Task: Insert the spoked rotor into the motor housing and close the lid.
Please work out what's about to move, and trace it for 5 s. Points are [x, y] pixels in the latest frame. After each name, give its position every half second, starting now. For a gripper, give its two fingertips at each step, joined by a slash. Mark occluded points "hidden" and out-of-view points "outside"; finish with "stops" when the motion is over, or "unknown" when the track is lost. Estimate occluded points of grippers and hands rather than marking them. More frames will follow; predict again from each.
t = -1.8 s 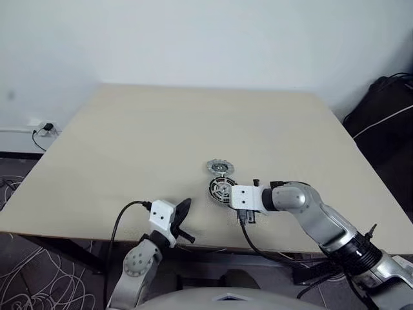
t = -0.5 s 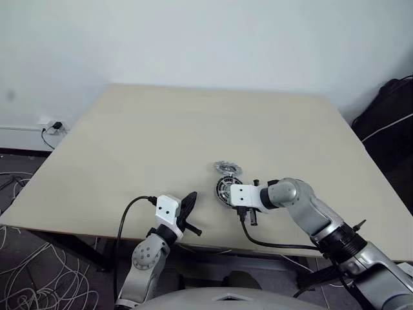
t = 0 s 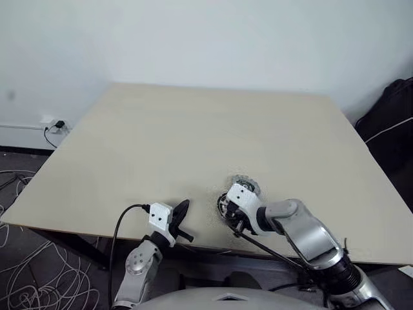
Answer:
round motor housing with spoked rotor: [232, 207] [218, 196] [216, 197] [217, 196] [220, 196] [232, 194] [241, 193] [241, 196] [231, 197] [225, 198] [225, 198]
round gray motor lid: [245, 186] [243, 185] [243, 187] [243, 187] [246, 188] [258, 190] [268, 195] [269, 205] [261, 205] [257, 204] [256, 203]
left gripper: [188, 200]/[189, 201] [194, 203]/[195, 205] [201, 202]/[203, 204] [195, 195]/[196, 197] [186, 193]/[188, 195] [187, 201]/[189, 203] [189, 207]/[190, 209] [192, 206]/[193, 207] [192, 203]/[193, 205] [187, 204]/[188, 205] [186, 206]/[187, 208]
right gripper: [226, 212]/[233, 198] [210, 198]/[221, 188] [223, 199]/[227, 190] [230, 203]/[233, 191] [229, 205]/[232, 192] [234, 203]/[239, 189] [238, 201]/[244, 187] [233, 204]/[242, 190] [225, 203]/[233, 191] [233, 202]/[240, 193] [254, 207]/[259, 200]

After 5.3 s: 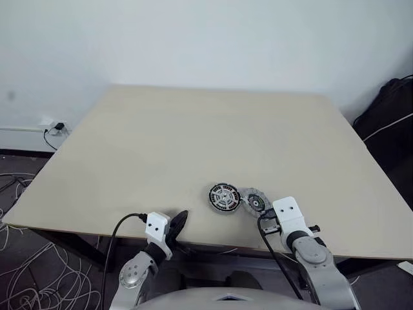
round motor housing with spoked rotor: [225, 198] [225, 198] [225, 198] [221, 198] [221, 198] [221, 199] [219, 198] [215, 195] [210, 193] [203, 189] [205, 191]
round gray motor lid: [256, 203] [256, 203] [257, 203] [253, 201] [253, 202] [254, 202] [251, 196] [243, 189] [234, 182] [219, 171] [222, 178]
left gripper: [187, 210]/[188, 212] [190, 205]/[192, 207] [190, 209]/[192, 211] [187, 207]/[188, 209] [187, 205]/[188, 206] [188, 202]/[189, 204] [188, 202]/[189, 204] [187, 201]/[188, 203] [186, 200]/[188, 202] [189, 195]/[191, 197] [188, 194]/[190, 196]
right gripper: [263, 216]/[267, 211] [268, 213]/[272, 209] [274, 216]/[274, 212] [267, 219]/[267, 216] [264, 218]/[264, 214] [262, 216]/[262, 212] [257, 212]/[258, 209] [248, 206]/[249, 203] [239, 199]/[241, 195] [226, 187]/[228, 183] [227, 194]/[229, 191]

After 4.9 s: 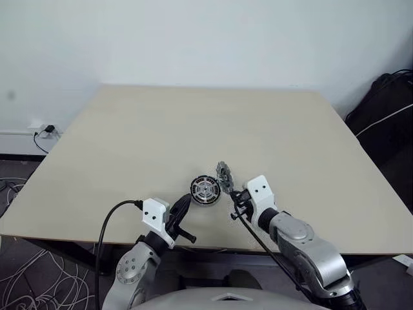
round motor housing with spoked rotor: [205, 191] [203, 194] [202, 196] stops
round gray motor lid: [225, 178] [212, 181] [204, 189] [203, 194] stops
left gripper: [190, 193]/[192, 195] [183, 195]/[185, 197] [183, 194]/[185, 196] [183, 199]/[185, 201] [179, 204]/[181, 206] [177, 204]/[178, 206] [177, 199]/[178, 201] [177, 195]/[179, 197] [179, 197]/[181, 199] [182, 199]/[184, 201] [185, 197]/[187, 199]
right gripper: [230, 194]/[232, 191] [217, 192]/[218, 188] [204, 199]/[210, 187] [208, 199]/[217, 185] [203, 197]/[212, 184] [193, 201]/[201, 184] [191, 201]/[199, 185] [194, 198]/[196, 193] [194, 199]/[199, 189] [194, 200]/[203, 186] [194, 201]/[205, 184]

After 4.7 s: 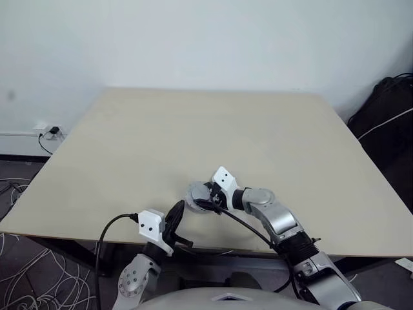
left gripper: [183, 200]/[185, 201] [186, 196]/[188, 198] [188, 189]/[190, 191] [177, 198]/[178, 200] [180, 201]/[181, 203] [187, 198]/[188, 200] [171, 189]/[172, 191] [170, 191]/[171, 192] [177, 185]/[178, 187] [184, 183]/[185, 185] [191, 181]/[192, 183]

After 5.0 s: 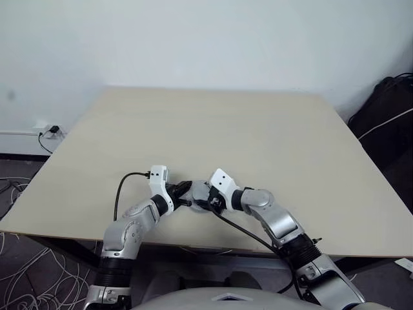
left gripper: [191, 181]/[192, 183] [192, 184]/[193, 186] [193, 186]/[194, 189] [194, 188]/[195, 191] [195, 189]/[196, 192] [193, 189]/[193, 192] [192, 189]/[192, 192] [189, 188]/[189, 192] [187, 188]/[187, 193] [185, 188]/[185, 192] [179, 182]/[180, 188]
right gripper: [194, 201]/[205, 183] [194, 201]/[206, 183] [196, 202]/[211, 184] [208, 199]/[214, 188] [215, 198]/[214, 194] [205, 197]/[203, 192] [210, 200]/[205, 191] [208, 201]/[202, 192] [206, 207]/[200, 199] stops

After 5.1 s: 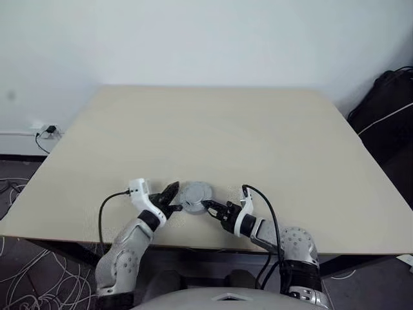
round motor housing with spoked rotor: [196, 199] [199, 196] [203, 179] [193, 187] [188, 192] [184, 192] [173, 183] [159, 163] [166, 157] [163, 162] [159, 167]
round gray motor lid: [196, 195] [199, 192] [203, 174] [193, 183] [188, 189] [184, 189] [173, 180] [159, 160] [166, 153] [163, 158] [159, 163]
left gripper: [178, 181]/[179, 187] [175, 194]/[175, 198] [178, 191]/[179, 205] [181, 186]/[183, 201] [182, 184]/[183, 199] [180, 185]/[180, 197] [169, 176]/[169, 187] [157, 156]/[157, 165] [164, 146]/[165, 155] [161, 158]/[168, 161] [146, 201]/[165, 196]
right gripper: [206, 209]/[201, 201] [208, 206]/[205, 199] [212, 191]/[208, 182] [204, 200]/[199, 191] [200, 205]/[195, 196] [201, 204]/[195, 195] [207, 203]/[209, 192] [214, 204]/[234, 189] [216, 204]/[237, 191] [215, 209]/[235, 196] [217, 210]/[238, 200]

